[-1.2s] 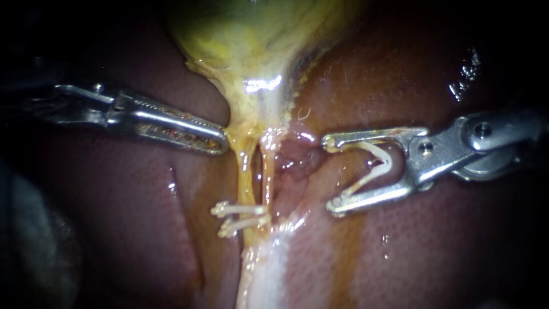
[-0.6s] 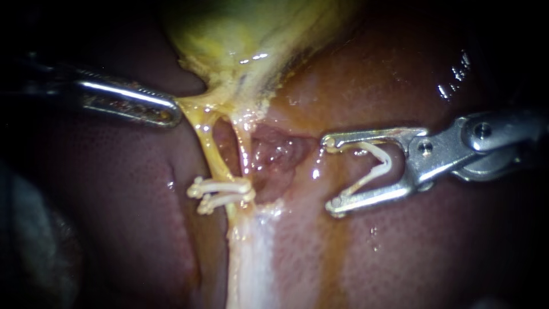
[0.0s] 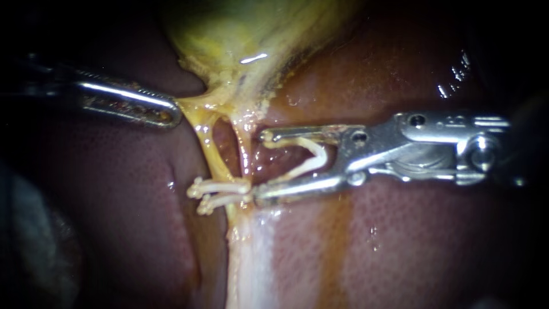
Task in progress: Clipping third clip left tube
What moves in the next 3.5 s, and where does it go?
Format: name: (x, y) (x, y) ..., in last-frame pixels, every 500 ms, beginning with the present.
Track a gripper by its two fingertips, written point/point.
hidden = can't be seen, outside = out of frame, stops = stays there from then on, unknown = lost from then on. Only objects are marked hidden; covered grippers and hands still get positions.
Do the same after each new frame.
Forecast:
white surgical clip: (298, 162) (259, 160) (245, 161) (223, 162) (202, 159) (192, 154) (187, 150) (184, 148)
right gripper: (260, 137)/(253, 196) (231, 143)/(213, 190) (222, 146)/(202, 187) (199, 148)/(179, 185) (175, 146)/(159, 181) (164, 143)/(151, 175) (158, 140)/(147, 168) (154, 139)/(144, 164)

